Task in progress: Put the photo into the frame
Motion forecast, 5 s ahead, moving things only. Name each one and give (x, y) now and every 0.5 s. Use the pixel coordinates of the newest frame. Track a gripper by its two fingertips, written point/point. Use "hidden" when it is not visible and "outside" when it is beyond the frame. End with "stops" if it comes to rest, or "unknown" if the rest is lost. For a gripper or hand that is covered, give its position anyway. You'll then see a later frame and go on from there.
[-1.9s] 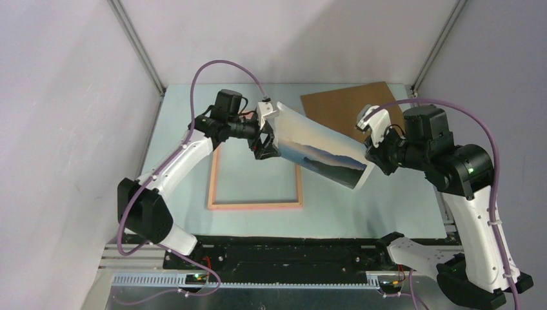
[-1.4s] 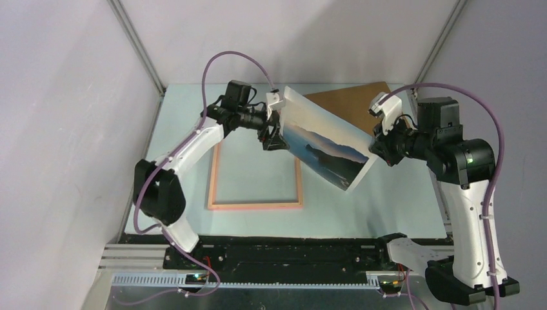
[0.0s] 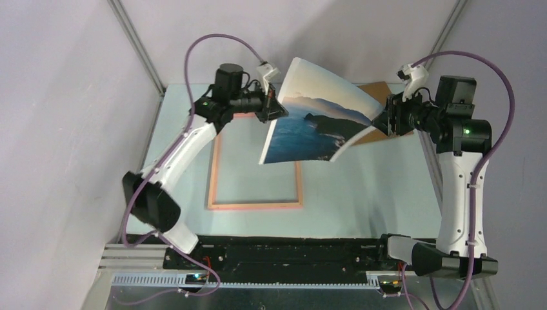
landscape photo: (316, 116) hidden hidden (254, 148) (264, 154) (271, 158) (273, 159) (273, 156) (271, 155) (269, 156) (267, 157)
robot's left gripper: (288, 113)/(288, 113) (224, 98)/(224, 98) (236, 123)/(236, 123) (275, 151)/(275, 151) (289, 164)/(289, 164) (294, 170)/(302, 173) (293, 168)/(306, 174) (277, 147)/(291, 156) (254, 140)/(268, 149) stops
robot's right gripper: (372, 122)/(382, 117) (361, 112)/(380, 107) (339, 123)/(355, 119) (329, 136)/(339, 140) (320, 139)/(329, 146) (312, 141)/(320, 151) (310, 145)/(315, 152) (319, 140)/(319, 140) (312, 134)/(312, 134) (311, 128)/(311, 128) (302, 137)/(304, 138)

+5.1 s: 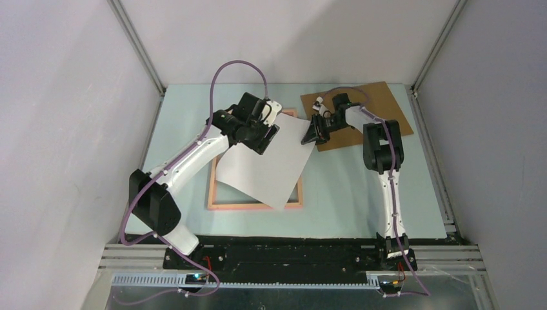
landscape photo: (267, 158) (273, 155) (273, 155) (273, 154) (272, 155) (271, 155) (268, 156) (260, 156) (255, 156) stops
robot's right gripper: (302, 143)/(306, 145) (311, 140)/(315, 144) (307, 149)/(310, 152) (309, 141)/(309, 141) (312, 129)/(312, 129) (305, 139)/(305, 139) (294, 140)/(294, 140) (284, 139)/(284, 139) stops

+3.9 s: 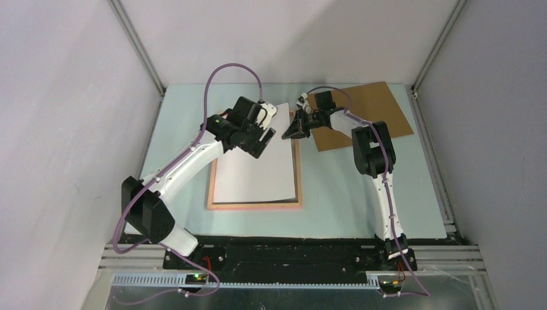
landscape photo: (255, 156) (255, 156) (255, 157) (255, 158) (255, 158) (256, 158) (256, 158) (256, 158) (248, 159) stops
pink wooden picture frame: (256, 159) (256, 159) (256, 159) (256, 159) (256, 159) (256, 159) (256, 159) (256, 159) (248, 160) stops
robot's left gripper: (243, 138)/(260, 150) (243, 138)/(260, 150) (242, 138)/(260, 150) (242, 137)/(259, 150) (240, 137)/(259, 150) (231, 132)/(253, 145) (212, 141)/(234, 150) (205, 147)/(227, 154) (203, 149)/(226, 155) (205, 151)/(227, 156) (209, 149)/(231, 154)
robot's right gripper: (283, 138)/(283, 138) (283, 139)/(283, 139) (283, 138)/(285, 140) (284, 139)/(290, 143) (290, 135)/(298, 138) (305, 138)/(320, 135) (311, 149)/(327, 144) (296, 167)/(309, 164) (284, 171)/(294, 170) (286, 166)/(298, 163) (310, 143)/(325, 134)

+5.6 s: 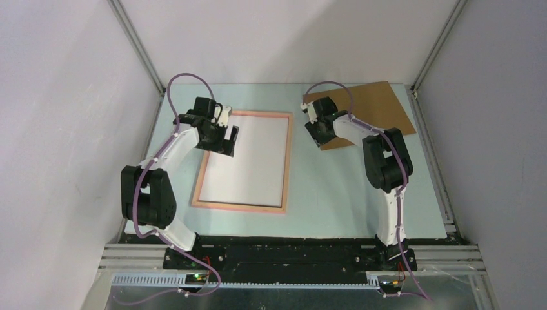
robot's left gripper: (210, 149)/(232, 154) (210, 149)/(232, 154) (210, 149)/(232, 154) (212, 149)/(233, 154) (211, 148)/(233, 153) (222, 141)/(242, 146) (276, 127)/(294, 134) (305, 124)/(324, 129) (310, 130)/(329, 133) (314, 133)/(333, 135) (316, 134)/(335, 136)
robot's right gripper: (320, 144)/(328, 139) (328, 145)/(328, 145) (339, 164)/(339, 164) (344, 170)/(349, 167) (368, 125)/(386, 123) (402, 111)/(420, 116) (408, 115)/(430, 120) (408, 122)/(429, 125) (403, 125)/(423, 126) stops

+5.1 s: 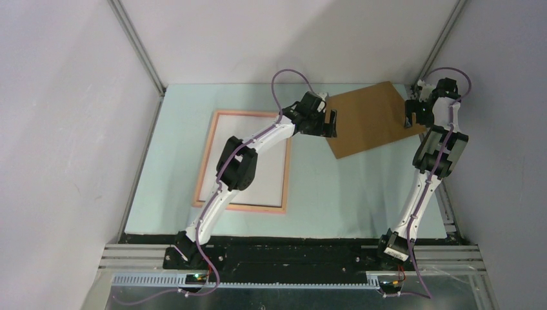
robot's right gripper: (406, 127)/(426, 126) (405, 130)/(425, 129) (406, 131)/(426, 131) (408, 132)/(429, 134) (407, 133)/(428, 136) (400, 129)/(419, 135) (400, 126)/(416, 136) (399, 128)/(417, 136) (404, 124)/(424, 129) (410, 112)/(431, 116) (402, 122)/(422, 123)

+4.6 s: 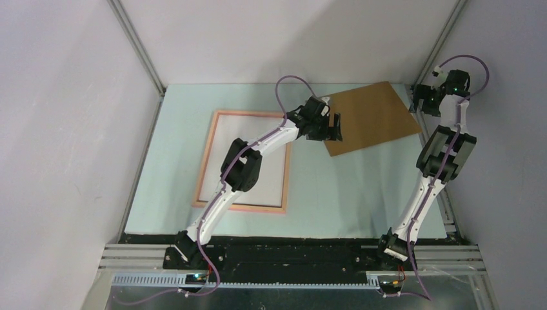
brown backing board: (362, 118) (363, 118) (364, 119) (366, 120) (368, 121) (367, 124) (366, 128) (362, 133) (356, 143) stops
robot's left gripper: (323, 140)/(342, 140) (323, 140)/(342, 140) (324, 140)/(343, 141) (324, 141)/(343, 141) (325, 142)/(344, 142) (324, 143)/(343, 144) (319, 146)/(338, 147) (312, 151)/(332, 152) (302, 158)/(321, 162) (303, 161)/(322, 166) (303, 162)/(322, 167)
robot's right gripper: (410, 111)/(431, 114) (402, 121)/(422, 122) (398, 125)/(418, 124) (401, 128)/(421, 128) (403, 132)/(423, 133) (405, 136)/(423, 139) (404, 139)/(420, 142) (404, 145)/(418, 149) (397, 165)/(407, 171) (396, 164)/(410, 170) (400, 162)/(416, 167)

